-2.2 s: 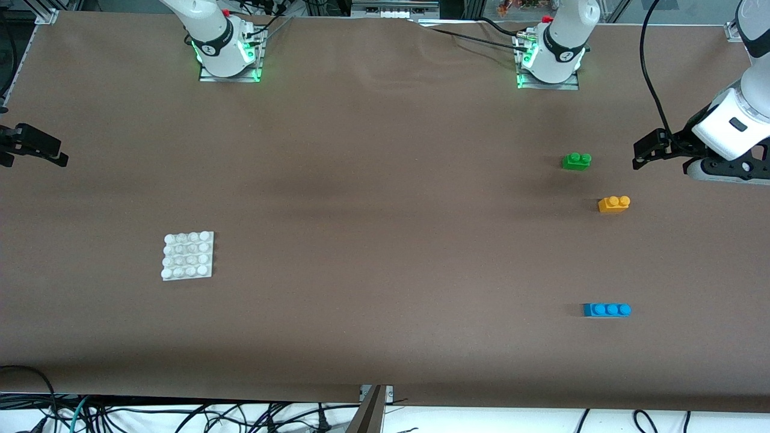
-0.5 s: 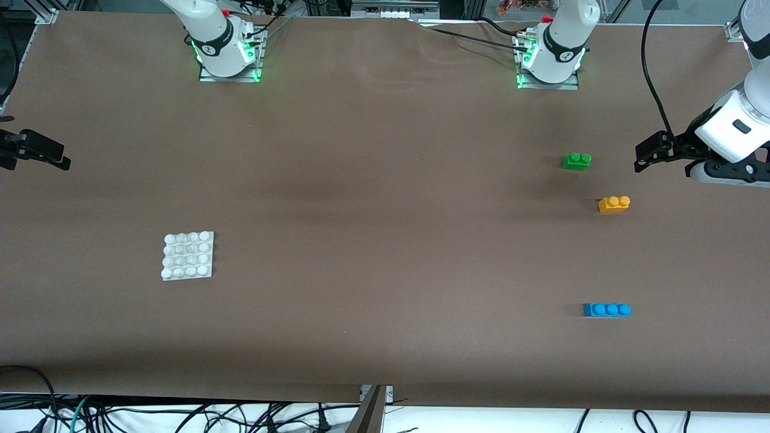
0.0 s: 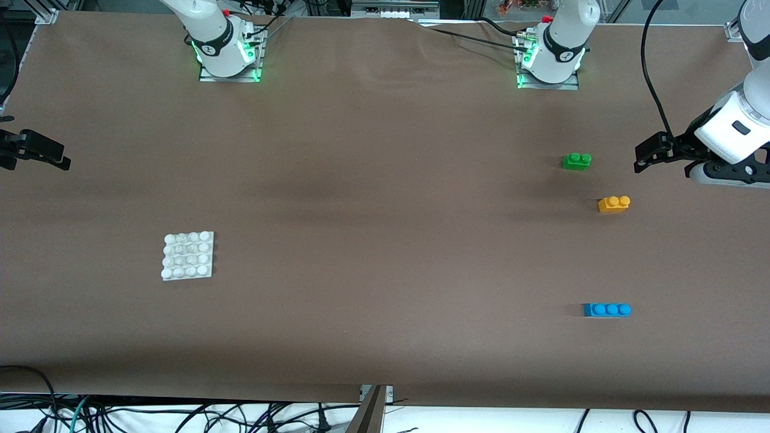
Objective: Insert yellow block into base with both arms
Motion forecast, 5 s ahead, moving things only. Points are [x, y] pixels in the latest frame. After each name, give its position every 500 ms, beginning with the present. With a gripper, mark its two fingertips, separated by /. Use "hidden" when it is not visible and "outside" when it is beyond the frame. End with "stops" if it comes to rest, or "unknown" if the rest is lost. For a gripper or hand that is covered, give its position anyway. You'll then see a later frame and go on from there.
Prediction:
robot's right gripper: [16, 165]/[66, 165] [16, 165]/[66, 165] [16, 165]/[66, 166] [17, 165]/[66, 166] [17, 165]/[66, 166] [16, 165]/[66, 166] [17, 168]/[67, 169] [56, 213]/[100, 213] [113, 243]/[151, 242] [146, 252]/[180, 250] [156, 251]/[189, 250]

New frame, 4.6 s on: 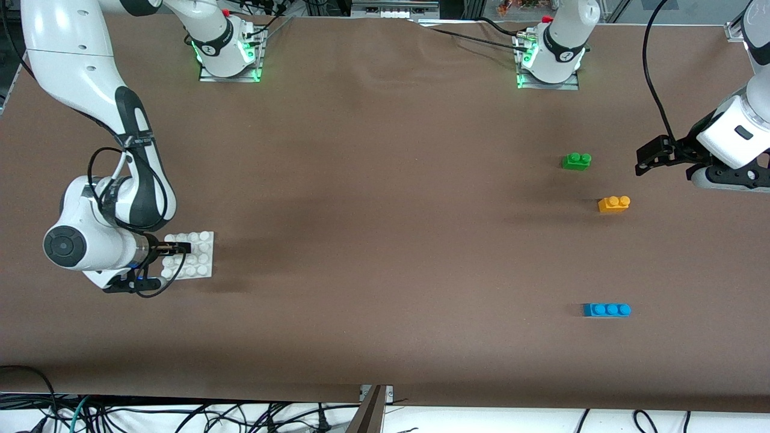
white studded base plate: [188, 255] [188, 255] [188, 255] [192, 256] [216, 259] [267, 254] [319, 245] [362, 237] [397, 222] [409, 215] [412, 215]
robot's right gripper: [151, 251]/[184, 250] [158, 251]/[190, 250] [161, 253]/[193, 251] [163, 254]/[195, 252] [190, 257]/[222, 256] [238, 255]/[270, 254] [296, 243]/[328, 243] [337, 234]/[368, 236] [376, 220]/[407, 222] [387, 212]/[417, 213] [392, 214]/[422, 214]

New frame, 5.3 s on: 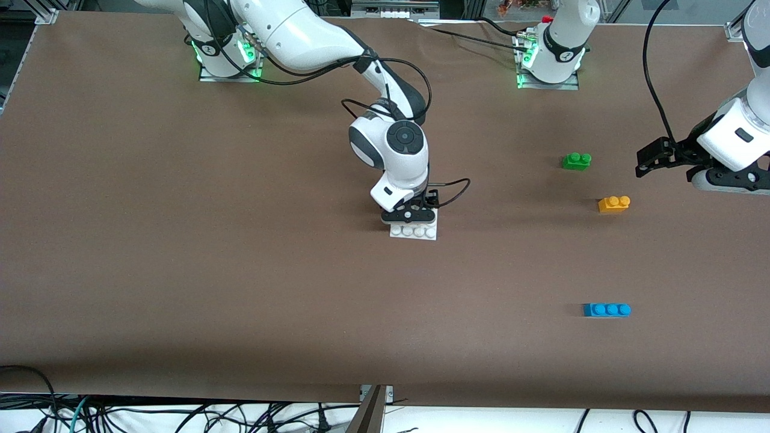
yellow block: [614, 204] [614, 204] [614, 204] [614, 204] [614, 204] [614, 204] [614, 204] [614, 204] [615, 204] [610, 205] [584, 207]
robot's left gripper: [639, 173]/[685, 176] [638, 172]/[684, 176] [654, 185]/[696, 184] [641, 213]/[679, 212] [617, 211]/[650, 211] [600, 203]/[632, 205] [602, 201]/[633, 203] [607, 201]/[633, 202] [609, 201]/[629, 202] [612, 200]/[634, 202] [566, 201]/[590, 210]
robot's right gripper: [393, 212]/[426, 212] [334, 232]/[372, 227] [210, 259]/[253, 258] [107, 244]/[153, 243] [33, 182]/[81, 186] outside/[50, 163] stops

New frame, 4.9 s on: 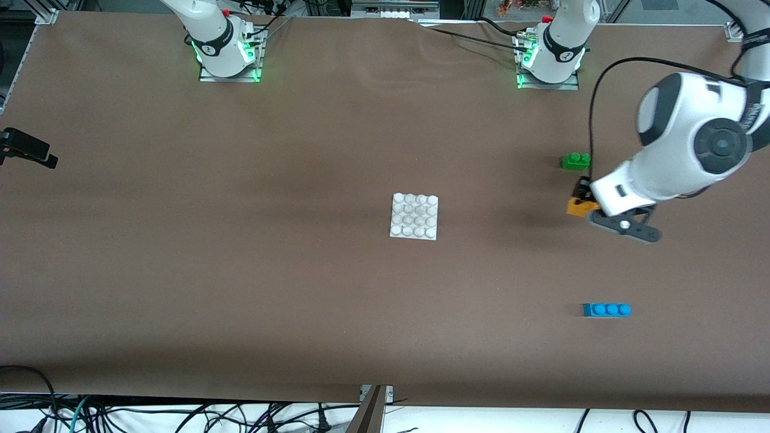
yellow block: [584, 207] hidden hidden hidden hidden hidden hidden hidden [415, 208] stops
robot's left gripper: [578, 200]/[602, 209] [471, 204]/[494, 213] [418, 200]/[438, 209] [412, 204]/[432, 212] [406, 199]/[425, 206] [407, 201]/[427, 205] [404, 200]/[429, 205] [408, 200]/[442, 205] [488, 204]/[531, 202] [597, 192]/[645, 191] [618, 174]/[663, 173]

